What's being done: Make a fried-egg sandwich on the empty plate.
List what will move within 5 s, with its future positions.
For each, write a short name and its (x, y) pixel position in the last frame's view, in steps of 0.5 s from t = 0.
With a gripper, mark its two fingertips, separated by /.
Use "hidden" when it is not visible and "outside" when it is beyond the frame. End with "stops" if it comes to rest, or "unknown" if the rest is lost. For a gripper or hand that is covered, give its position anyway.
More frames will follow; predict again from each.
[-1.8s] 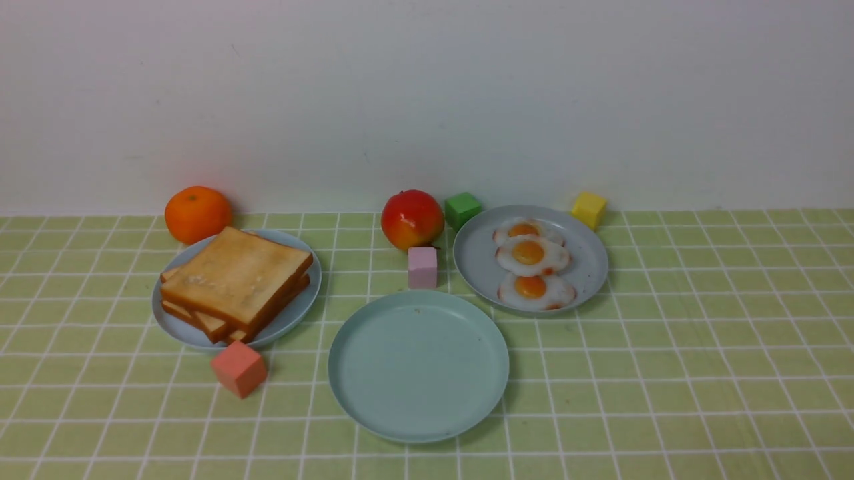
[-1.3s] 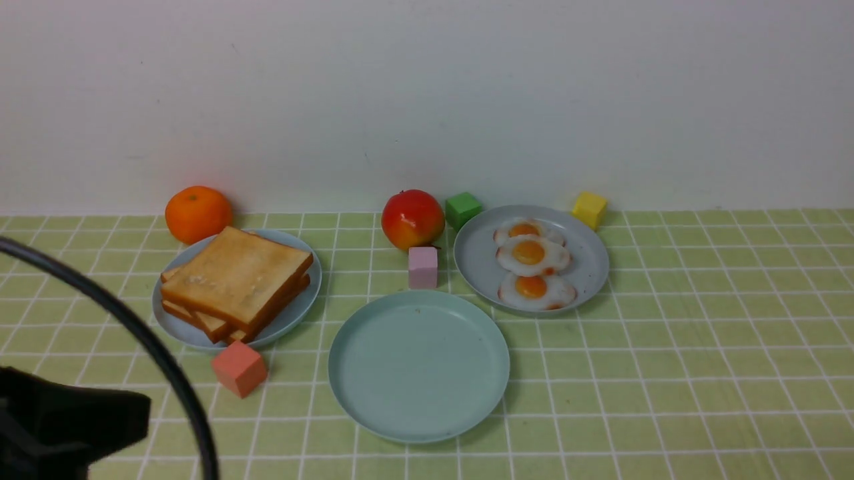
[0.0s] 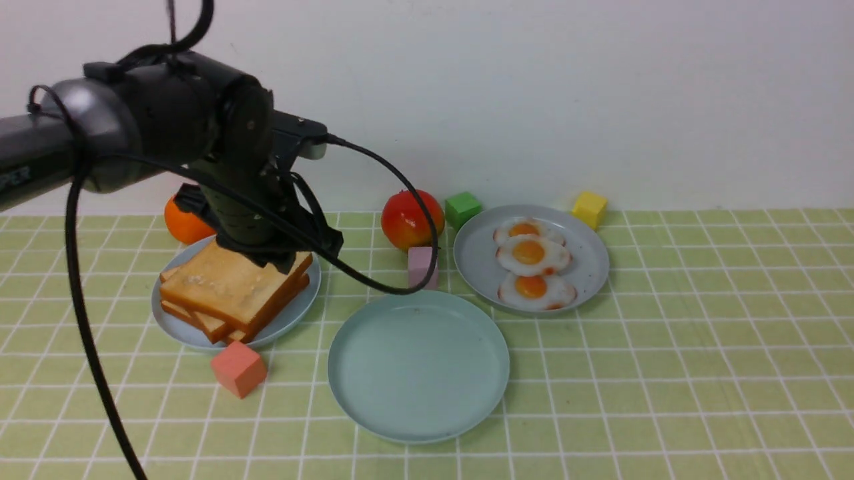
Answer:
toast slice: (237, 279) (237, 280) (234, 273) (226, 240) (392, 314) (426, 362) (426, 371) stops
robot's left gripper: (269, 258)/(288, 265) (264, 270)/(306, 294) (268, 282)/(285, 294) (268, 221)/(282, 228) (446, 313)/(456, 326) (442, 344)/(464, 375) (439, 203)/(463, 218) (190, 330)/(190, 330) (162, 372)/(162, 372) (160, 296)/(160, 296) (160, 297)/(160, 297)
robot's right gripper: outside outside outside outside outside outside (815, 340)/(840, 335) (625, 268)/(655, 269) (581, 246)/(612, 258) (553, 255)/(582, 269) (544, 249)/(572, 265)

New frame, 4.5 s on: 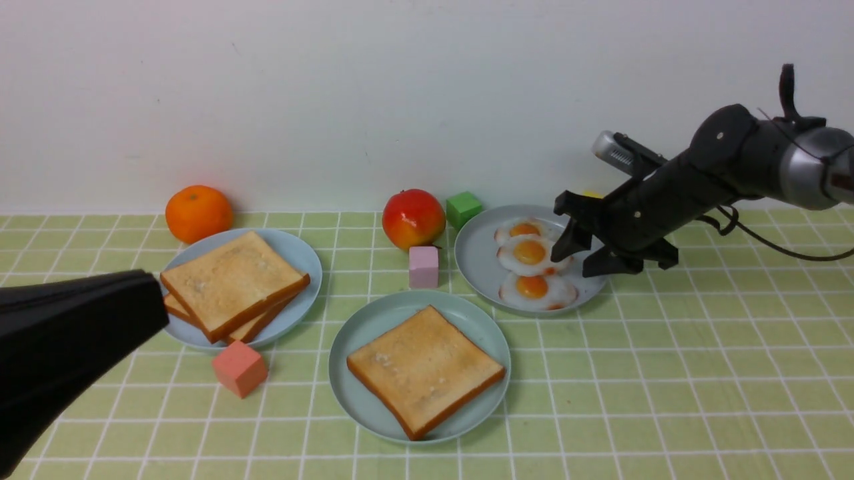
fried egg: (532, 255) (532, 255) (530, 255) (524, 244) (439, 300) (417, 344) (427, 358) stops
robot's left gripper: (160, 296)/(160, 296) (160, 297)/(160, 297) (162, 308)/(162, 308) (161, 312)/(162, 313) (160, 350)/(162, 352) (159, 367)/(162, 370) (178, 406)/(184, 411) (275, 374)/(275, 374) (252, 291)/(252, 291) (232, 278)/(261, 298) (238, 295)/(260, 316)
robot's right gripper: (553, 255)/(582, 269) (544, 249)/(572, 265) (542, 251)/(564, 265) (544, 231)/(550, 234) (470, 271)/(477, 274) (440, 327)/(447, 330) (462, 355)/(504, 364) (739, 285)/(759, 281) outside outside outside

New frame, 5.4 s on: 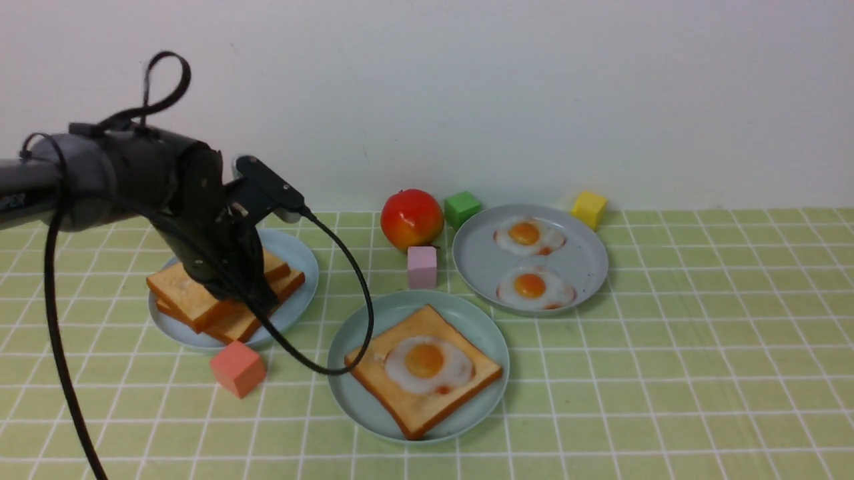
toast slice: (218, 280) (286, 308) (355, 335) (424, 363) stops
robot's left gripper: (239, 288)/(245, 293) (373, 308)/(377, 311) (455, 362)/(459, 366) (446, 367)/(461, 386) (445, 318)/(476, 347) (198, 300)/(198, 300) outside outside stops

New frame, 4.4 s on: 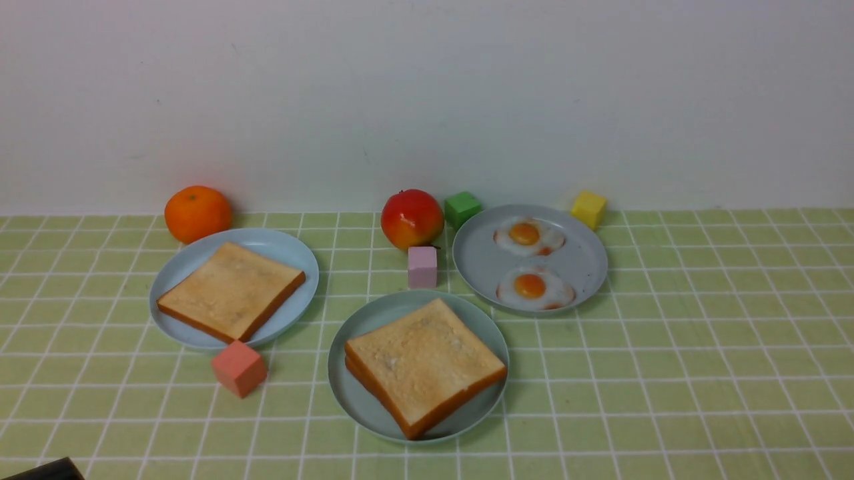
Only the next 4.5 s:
robot's left gripper: outside outside outside (17, 423)/(17, 423) outside stops

